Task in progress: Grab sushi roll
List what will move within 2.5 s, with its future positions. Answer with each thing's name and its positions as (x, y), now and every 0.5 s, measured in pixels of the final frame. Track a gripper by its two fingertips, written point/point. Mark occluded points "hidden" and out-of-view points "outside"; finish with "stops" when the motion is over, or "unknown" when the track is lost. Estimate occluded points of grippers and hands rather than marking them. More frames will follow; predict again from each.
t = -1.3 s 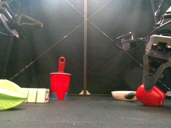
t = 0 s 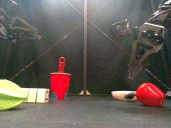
robot's left gripper: (38, 35)/(32, 26) (32, 54)/(23, 46) (26, 67)/(14, 61) (27, 77)/(15, 72) (30, 84)/(18, 81) (28, 92)/(16, 91)
robot's right gripper: (130, 67)/(131, 74) (128, 66)/(129, 72) (127, 65)/(128, 71) stops

